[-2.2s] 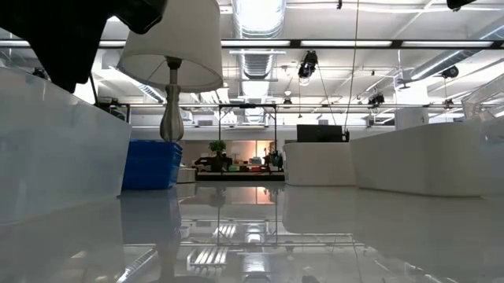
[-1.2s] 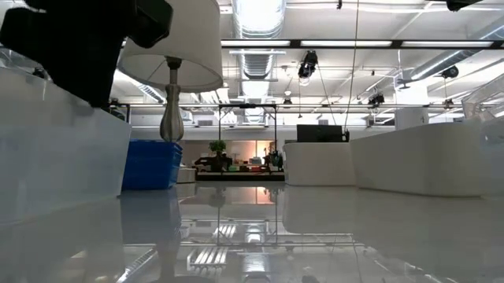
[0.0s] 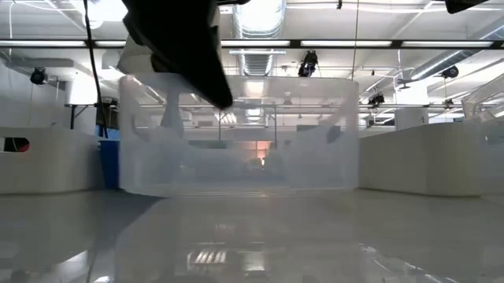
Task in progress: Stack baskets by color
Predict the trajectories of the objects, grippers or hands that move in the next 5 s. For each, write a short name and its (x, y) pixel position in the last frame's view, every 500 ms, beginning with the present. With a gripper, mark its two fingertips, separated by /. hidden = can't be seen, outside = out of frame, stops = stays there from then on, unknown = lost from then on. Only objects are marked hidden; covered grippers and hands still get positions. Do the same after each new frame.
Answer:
clear plastic basket: (239, 135) (249, 148) (247, 154) (247, 154) (247, 154) (244, 153) (257, 115) (330, 52) (445, 35) (484, 51) (486, 63)
robot's left gripper: (230, 99)/(230, 99) (243, 113)/(243, 113) (241, 119)/(241, 112) (242, 32)/(238, 29) outside outside stops
robot's right gripper: (431, 2)/(427, 4) (412, 1)/(398, 11) (387, 3)/(368, 19) (334, 26)/(317, 40) (241, 68)/(236, 77) (206, 128)/(206, 128) (215, 94)/(215, 94) outside outside outside outside

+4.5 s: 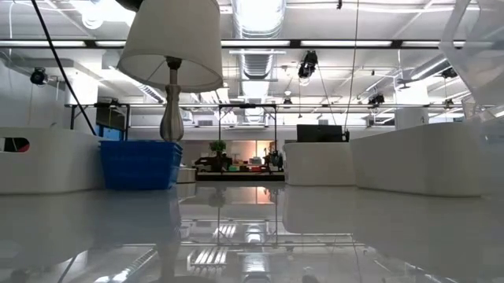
clear plastic basket: (484, 51) (486, 63) (488, 74) (487, 80) (485, 85) (485, 95) (486, 101) (487, 114) stops
robot's right gripper: outside outside outside outside outside outside outside outside outside (450, 2)/(450, 2) (377, 57)/(377, 57)

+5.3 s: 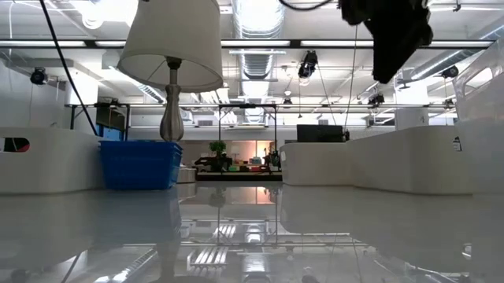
white plastic basket: (421, 160) (421, 160) (411, 160) (382, 124) (349, 95) (310, 99) (306, 120) (309, 136) (312, 153) stops
white plastic basket: (325, 164) (325, 164) (320, 164) (315, 164) stops
robot's left gripper: outside outside outside outside outside outside outside outside outside outside (206, 8)/outside
robot's right gripper: (366, 88)/(371, 92) (352, 139)/(362, 140) (357, 170)/(358, 170) (385, 134)/(385, 134) (371, 97)/(370, 97) (326, 98)/(326, 98) (318, 117)/(318, 117) (318, 133)/(318, 133) (323, 135)/(318, 135) (332, 96)/(329, 99) (335, 51)/(335, 51)

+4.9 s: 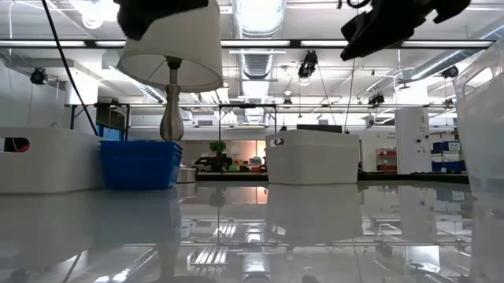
white plastic basket: (49, 160) (49, 160) (49, 160) (48, 160) (45, 157) (67, 146) (129, 130) (191, 115) (215, 127) (221, 150) (223, 155)
robot's left gripper: outside (162, 79)/(170, 68) (57, 107)/(66, 106) (47, 126)/(60, 127) (49, 140)/(52, 140) (60, 112)/(60, 112) (90, 9)/(90, 9) outside (210, 81)/(210, 81) (216, 89)/(214, 86) (217, 54)/(213, 50)
robot's right gripper: (334, 58)/(333, 58) (338, 46)/(338, 46) (339, 48)/(339, 48) (341, 51)/(341, 51) (341, 52)/(341, 52) (341, 53)/(341, 53) (341, 54)/(341, 54) (345, 61)/(345, 61) (346, 63)/(346, 63) (350, 62)/(343, 66) (303, 73)/(289, 79)

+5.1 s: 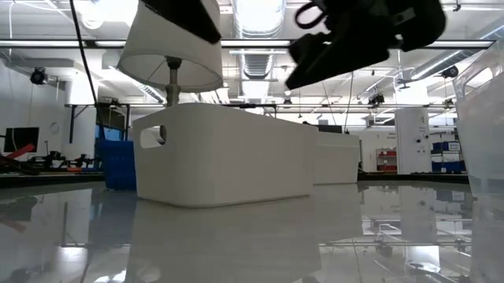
white plastic basket: (223, 155) (222, 155) (252, 118) (274, 116) (292, 125) (310, 134) (312, 143) stops
robot's left gripper: (219, 39)/(217, 35) (191, 21)/(188, 17) (176, 12)/(174, 7) (180, 7)/(177, 2) (181, 7)/(178, 2) (182, 7)/(180, 3) (182, 12)/(180, 9) (165, 41)/(163, 38) (139, 65)/(136, 60) (126, 68)/(124, 65) (118, 41)/(116, 38)
robot's right gripper: (290, 76)/(275, 81) (237, 135)/(228, 133) (249, 120)/(248, 120) (302, 73)/(302, 73) (313, 109)/(313, 109) (317, 119)/(317, 119) (315, 120)/(312, 120) (321, 93)/(319, 94) (344, 72)/(344, 72) (386, 71)/(386, 71) (411, 46)/(411, 46)

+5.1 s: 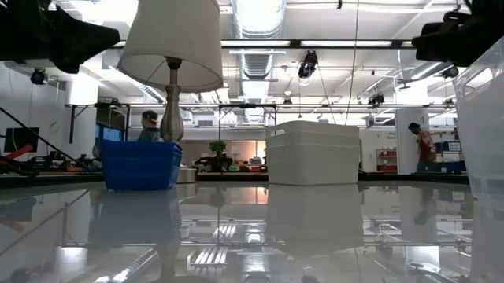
robot's right gripper: (411, 56)/(411, 56) (424, 70)/(424, 70) (419, 87)/(419, 87) stops

